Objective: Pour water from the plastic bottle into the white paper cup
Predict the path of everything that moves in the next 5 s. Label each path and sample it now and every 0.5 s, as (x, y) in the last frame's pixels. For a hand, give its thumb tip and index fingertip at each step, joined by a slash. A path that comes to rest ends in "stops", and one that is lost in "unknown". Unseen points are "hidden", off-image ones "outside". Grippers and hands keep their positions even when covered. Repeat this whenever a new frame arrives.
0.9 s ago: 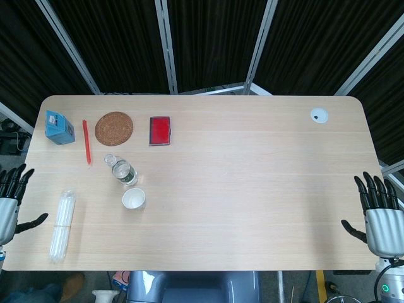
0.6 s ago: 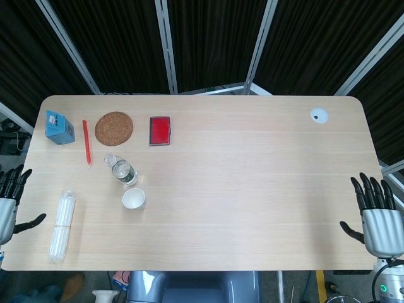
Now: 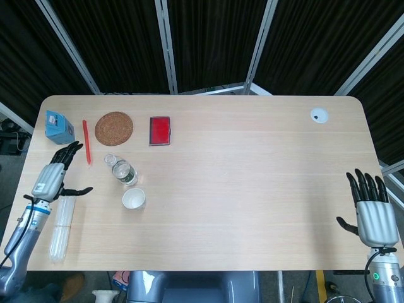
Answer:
clear plastic water bottle: (123, 171) (123, 171) (123, 171) (127, 170) (127, 166) (118, 159) (106, 169) (99, 175) (99, 176) (98, 175) (98, 173)
left robot hand: (92, 188)/(83, 145) (109, 185)/(100, 145) (129, 183)/(124, 146) (138, 181)/(136, 151) (138, 173)/(138, 158) (131, 166)/(132, 157) (113, 178)/(117, 162) (102, 186)/(110, 166) (97, 188)/(109, 168) stops
right robot hand: (337, 218)/(347, 173) (340, 216)/(351, 172) (344, 215)/(355, 170) (345, 213)/(357, 169) (345, 214)/(356, 170) (345, 215)/(355, 171) (344, 216)/(355, 172) (345, 216)/(357, 172) (347, 216)/(359, 172) stops

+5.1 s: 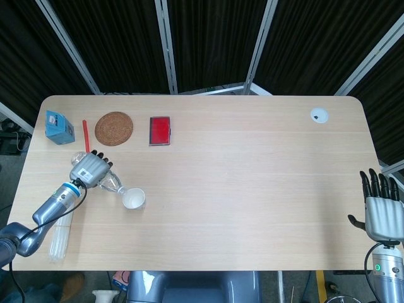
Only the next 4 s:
clear plastic water bottle: (98, 173) (100, 172) (101, 173) (110, 169) (125, 158) (134, 158) (139, 161) (140, 164) (139, 166)
left robot hand: (97, 186)/(111, 167) (99, 185)/(113, 165) (100, 186)/(113, 166) (113, 179)/(121, 164) (135, 166)/(137, 157) (146, 164)/(147, 156) (151, 166)/(151, 157) (153, 172)/(149, 149) (148, 176)/(142, 138)

